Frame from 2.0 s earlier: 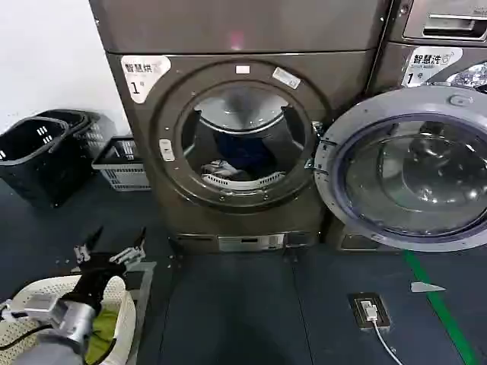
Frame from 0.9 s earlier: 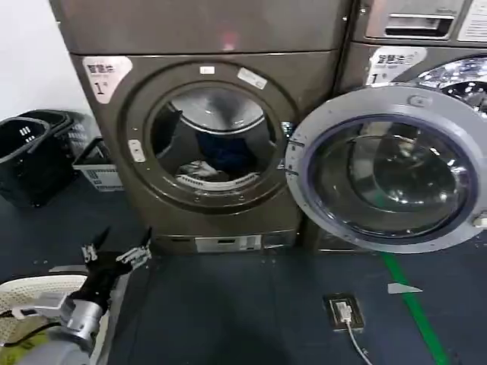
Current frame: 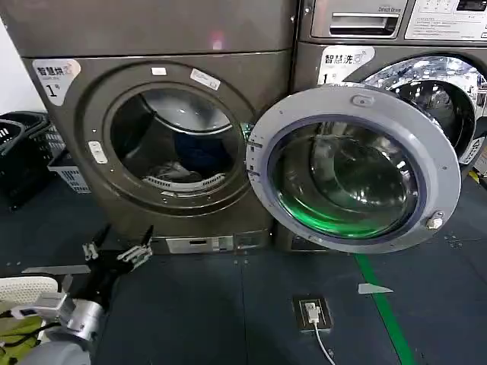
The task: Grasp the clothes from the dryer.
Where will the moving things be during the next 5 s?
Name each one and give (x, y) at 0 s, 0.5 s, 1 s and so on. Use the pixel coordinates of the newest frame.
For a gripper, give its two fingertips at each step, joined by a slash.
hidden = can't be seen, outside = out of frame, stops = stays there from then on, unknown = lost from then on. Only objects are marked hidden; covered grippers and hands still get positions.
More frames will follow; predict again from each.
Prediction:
light gray garment: (174, 174) (174, 176) (173, 182) (169, 195) (165, 207) (167, 213) stops
robot's left gripper: (117, 222)/(150, 223) (120, 220)/(154, 222) (123, 220)/(156, 222) (124, 221)/(157, 223) (125, 220)/(158, 222) (128, 215)/(160, 218) (145, 188)/(173, 189) (169, 160)/(193, 162) (181, 151)/(203, 154) (193, 156)/(212, 166) (205, 170)/(215, 187)

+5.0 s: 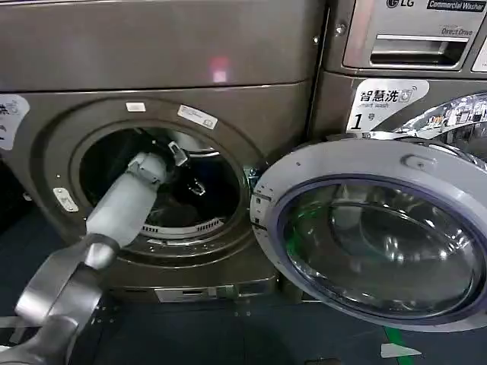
light gray garment: (167, 214) (167, 214) (167, 214) (168, 214) (170, 213) (174, 210) (188, 196) (196, 182) (193, 175) stops
robot's left gripper: (205, 170)/(215, 187) (191, 188)/(194, 206) (177, 196)/(177, 215) (177, 205)/(178, 215) (180, 210)/(180, 210) (188, 196)/(188, 196) (206, 173)/(206, 173) (204, 144)/(204, 144) (178, 142)/(178, 142) (173, 148)/(173, 148) (173, 146)/(173, 146)

